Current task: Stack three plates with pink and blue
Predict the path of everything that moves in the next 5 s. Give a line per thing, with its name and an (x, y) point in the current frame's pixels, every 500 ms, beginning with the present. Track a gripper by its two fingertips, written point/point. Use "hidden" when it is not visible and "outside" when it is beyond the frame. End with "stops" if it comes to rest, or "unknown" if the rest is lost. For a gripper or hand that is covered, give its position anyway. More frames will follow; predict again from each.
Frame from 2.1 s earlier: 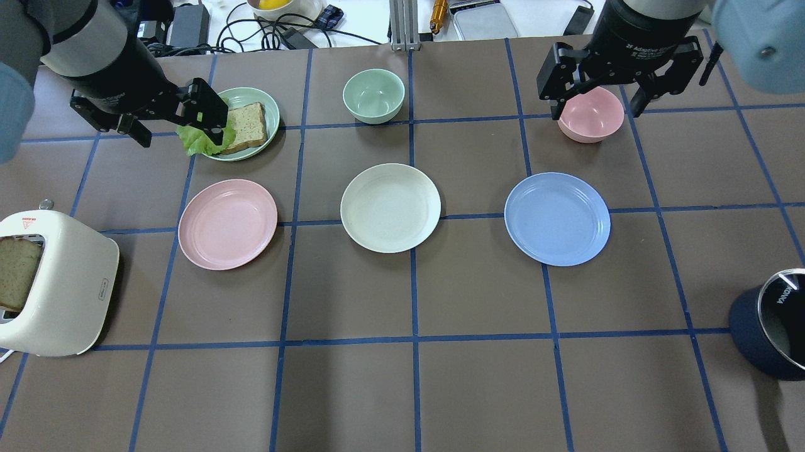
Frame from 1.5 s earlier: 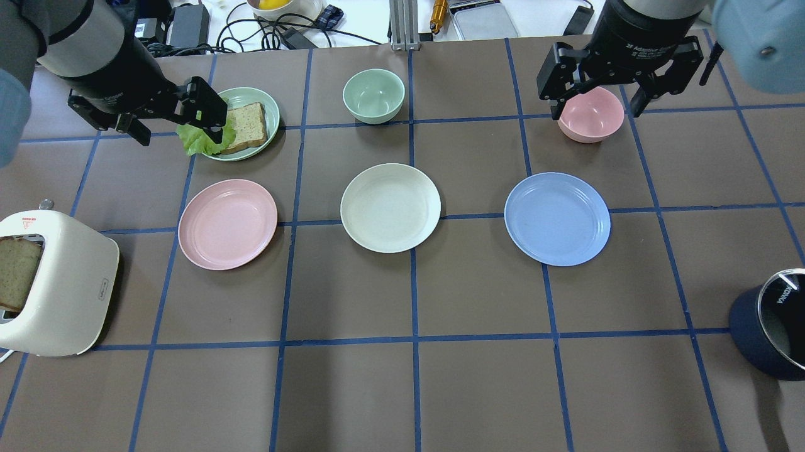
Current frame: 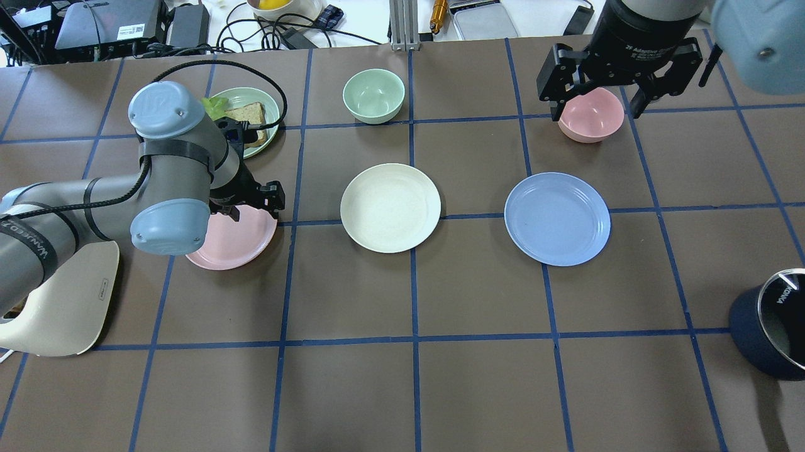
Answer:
pink plate: (228, 225) (227, 225) (223, 226) (228, 226) (255, 213) (292, 194) (341, 191) (379, 211) (385, 213) stops
robot's left gripper: (241, 217)/(276, 214) (252, 226)/(282, 223) (259, 228)/(274, 227) (274, 222)/(275, 222) (282, 213)/(284, 213) (331, 184)/(333, 184) (402, 192)/(404, 192) (432, 214)/(433, 214) (435, 220)/(436, 221) (440, 208)/(443, 208) (424, 206)/(450, 210)

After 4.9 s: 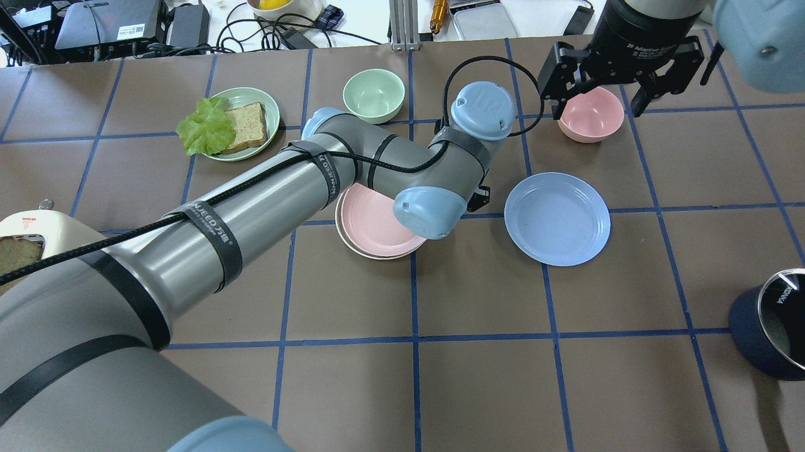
blue plate: (557, 218) (557, 218) (557, 218) (557, 218) (557, 218) (557, 218) (545, 200) (517, 176) (462, 176) (418, 195) (399, 210)
robot's left gripper: (428, 207)/(450, 210) (392, 181)/(442, 189) (321, 142)/(379, 151) (221, 126)/(287, 136) (161, 118)/(230, 125) (148, 125)/(216, 129) (139, 132)/(206, 133) (132, 127)/(201, 128) (132, 124)/(200, 125) stops
robot's right gripper: (559, 113)/(631, 111) (585, 108)/(656, 105) (615, 125)/(677, 121) (593, 162)/(642, 157) (588, 196)/(631, 193) (596, 208)/(616, 206) (594, 197)/(596, 197) (570, 167)/(572, 167) (503, 176)/(505, 176) (450, 205)/(452, 206) (443, 207)/(446, 208)

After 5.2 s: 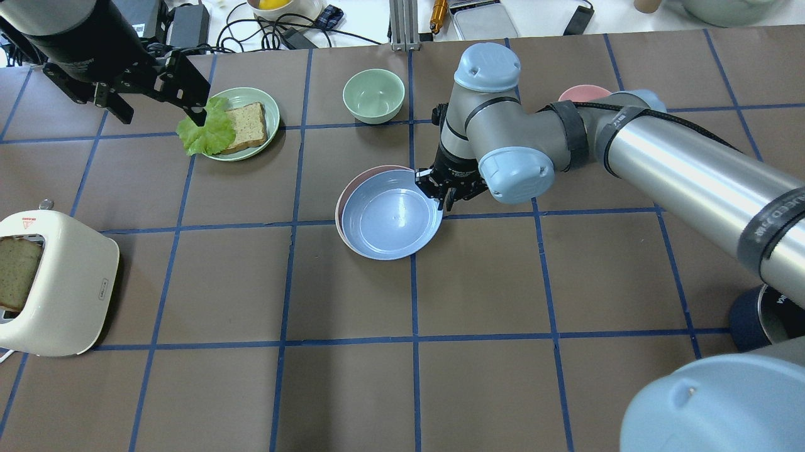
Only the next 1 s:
robot's right gripper: (441, 201)/(453, 201) (463, 146)/(511, 149) (537, 109)/(599, 108)

